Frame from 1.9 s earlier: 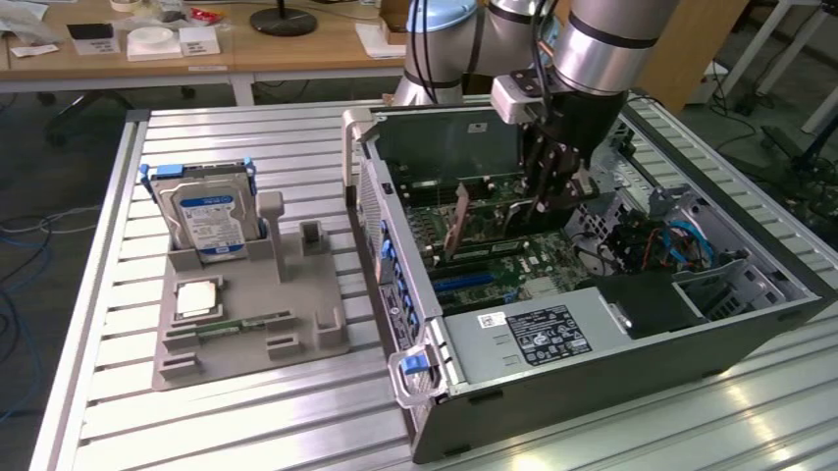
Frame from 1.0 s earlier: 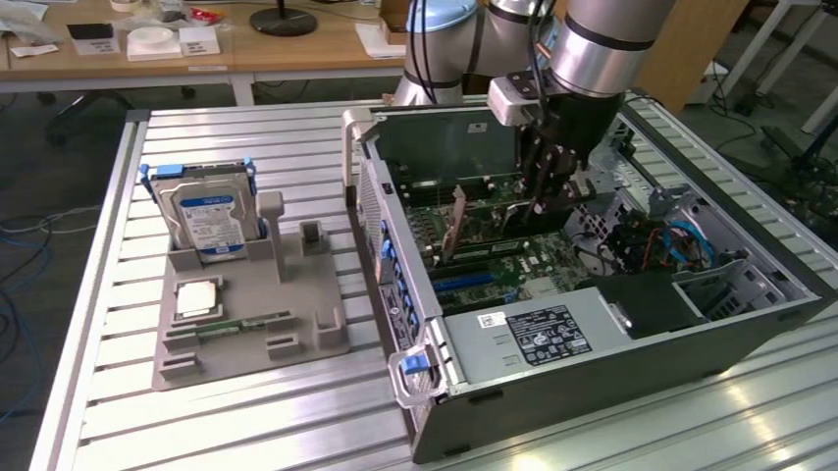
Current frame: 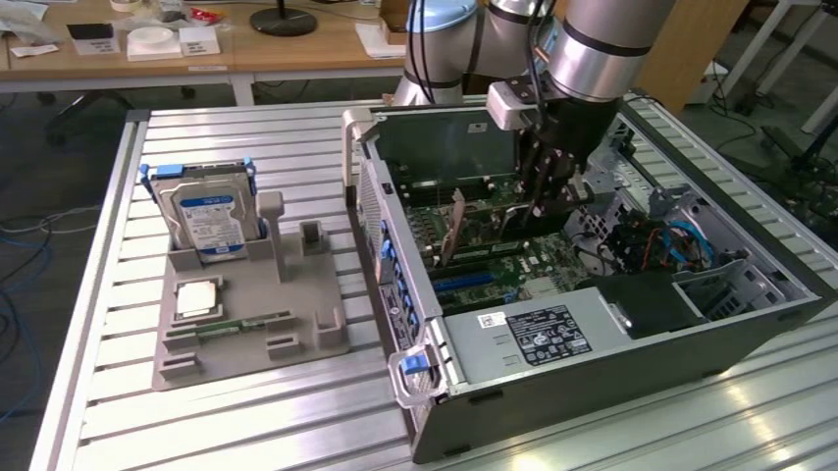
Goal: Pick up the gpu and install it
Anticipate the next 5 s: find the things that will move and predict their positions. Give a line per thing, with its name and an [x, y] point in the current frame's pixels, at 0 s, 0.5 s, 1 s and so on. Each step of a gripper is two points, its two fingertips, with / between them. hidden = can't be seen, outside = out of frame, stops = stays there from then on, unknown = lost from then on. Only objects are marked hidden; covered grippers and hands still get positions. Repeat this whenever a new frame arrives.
gripper: [522, 212]/[528, 222] [522, 213]/[528, 223] [521, 213]/[527, 224] [519, 217]/[524, 228] [517, 219]/[523, 229] [516, 221]/[521, 231] stops

